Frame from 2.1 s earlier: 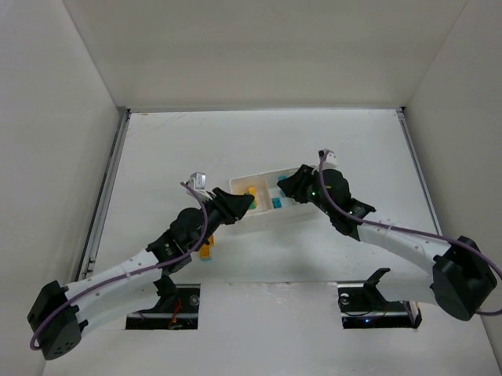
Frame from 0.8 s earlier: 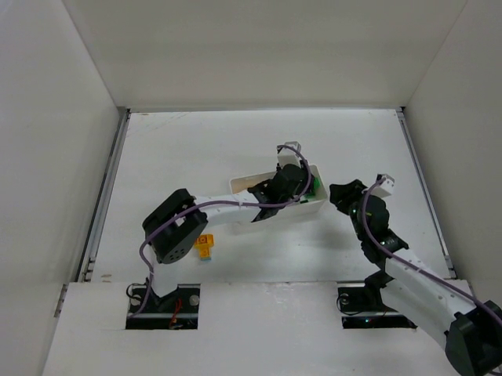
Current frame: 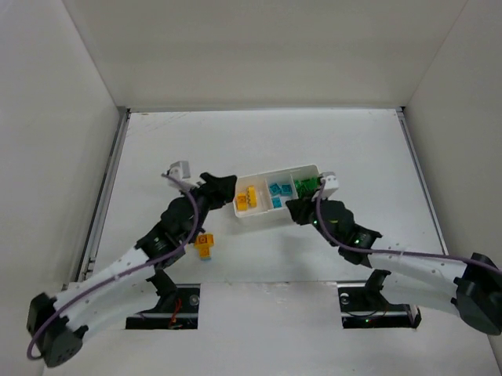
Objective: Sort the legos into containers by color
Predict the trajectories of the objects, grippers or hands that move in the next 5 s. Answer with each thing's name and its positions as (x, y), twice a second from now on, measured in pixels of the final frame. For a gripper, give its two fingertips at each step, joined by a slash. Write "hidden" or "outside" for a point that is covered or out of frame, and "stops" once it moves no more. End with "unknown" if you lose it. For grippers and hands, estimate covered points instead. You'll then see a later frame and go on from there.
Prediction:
rounded orange lego piece: (203, 240) (203, 240) (203, 240) (204, 238) (209, 223) (233, 196) (242, 191) (251, 187) (251, 186) (262, 179) (255, 194)
small orange lego brick: (204, 251) (204, 251) (204, 251) (204, 248) (206, 234) (226, 207) (235, 200) (242, 194) (238, 197) (234, 200) (236, 201)
long teal lego brick: (206, 258) (206, 258) (206, 258) (205, 254) (205, 240) (221, 212) hidden hidden hidden (238, 197) (241, 198)
robot's left gripper: (218, 180)/(234, 175) (179, 208)/(193, 197) (174, 216)/(185, 203) (174, 216)/(185, 203) (177, 214)/(187, 201) (197, 196)/(208, 187) (229, 205)/(241, 200) (230, 200)/(240, 194) (233, 196)/(240, 193) (227, 200)/(233, 196) (228, 199)/(234, 195)
robot's right gripper: (286, 201)/(290, 200) (214, 244)/(229, 224) (206, 249)/(216, 227) (200, 247)/(207, 231) (205, 240)/(209, 232) (229, 204)/(235, 198) (242, 195)/(250, 191) (249, 191)/(256, 188) (245, 194)/(252, 191) (264, 178)/(271, 177) (254, 190)/(264, 189)

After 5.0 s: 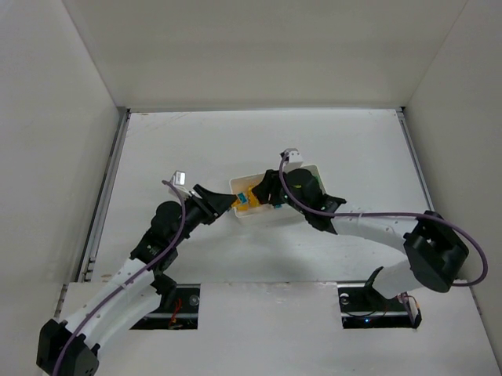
rounded orange lego piece: (255, 194) hidden (258, 211) stops
small orange lego brick: (236, 201) (247, 207) (258, 219) (262, 223) (262, 223) (261, 222) (261, 211) (262, 197) (261, 184) (259, 179) (257, 180)
long teal lego brick: (242, 198) (250, 206) hidden (258, 228) (257, 228) (256, 227) (258, 217) (259, 206) (258, 194) (255, 189) (253, 189)
robot's left gripper: (228, 199)/(234, 195) (245, 209)/(249, 202) (260, 221)/(263, 215) (262, 224)/(265, 218) (262, 224)/(265, 218) (262, 223)/(265, 218) (261, 222)/(264, 216) (238, 192)/(242, 186) (247, 211)/(258, 210) (248, 204)/(261, 202) (254, 201)/(264, 199)
robot's right gripper: (253, 189)/(265, 187) (249, 220)/(261, 205) (252, 227)/(260, 211) (256, 230)/(262, 217) (258, 229)/(262, 219) (255, 228)/(260, 216) (256, 226)/(260, 217) (258, 211)/(264, 205) (256, 182)/(264, 181) stops

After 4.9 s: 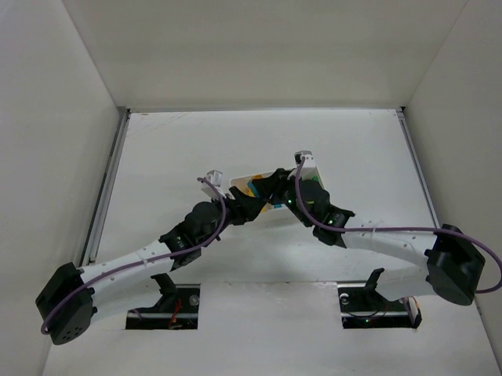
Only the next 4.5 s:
small orange lego brick: (257, 179) (258, 181) (262, 179) (264, 180) (252, 195) (243, 210) hidden (243, 210) stops
long teal lego brick: (253, 189) (253, 189) (251, 188) (240, 186) (232, 186) (256, 185) (284, 187) (288, 195) stops
robot's left gripper: (253, 201)/(265, 199) (254, 196)/(261, 194) (254, 194)/(260, 193) (235, 191)/(240, 190) (225, 189)/(230, 188) (257, 186)/(263, 185) (280, 186)/(287, 186) (262, 172)/(290, 171) (181, 200)/(207, 186) (175, 220)/(200, 204)
robot's right gripper: (254, 180)/(262, 179) (254, 183)/(261, 183) (258, 183)/(264, 183) (267, 177)/(273, 178) (253, 181)/(266, 181) (306, 174)/(309, 175) (313, 175)/(323, 178) (319, 175)/(331, 180) (344, 170)/(363, 184) (368, 183)/(386, 203)

